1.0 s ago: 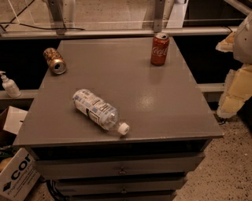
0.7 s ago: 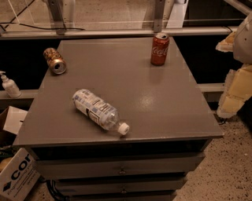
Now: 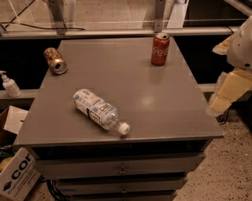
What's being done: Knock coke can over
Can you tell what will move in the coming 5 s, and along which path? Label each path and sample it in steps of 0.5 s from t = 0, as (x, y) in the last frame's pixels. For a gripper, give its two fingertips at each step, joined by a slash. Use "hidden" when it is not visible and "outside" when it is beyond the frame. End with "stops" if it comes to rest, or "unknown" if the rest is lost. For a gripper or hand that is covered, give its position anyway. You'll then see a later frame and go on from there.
red coke can: (160, 49) (160, 49) (160, 49) (160, 49) (160, 49) (160, 49) (160, 49) (160, 49) (159, 49) (143, 57) (133, 62)
robot gripper: (210, 112)/(214, 50) (196, 102)/(206, 50) (182, 92)/(198, 50) (170, 84)/(192, 50) (164, 79)/(187, 49) (159, 74)/(182, 48) (154, 69)/(175, 46) (150, 64)/(167, 41) (146, 63)/(163, 40) (146, 65)/(159, 42) (149, 67)/(157, 42)

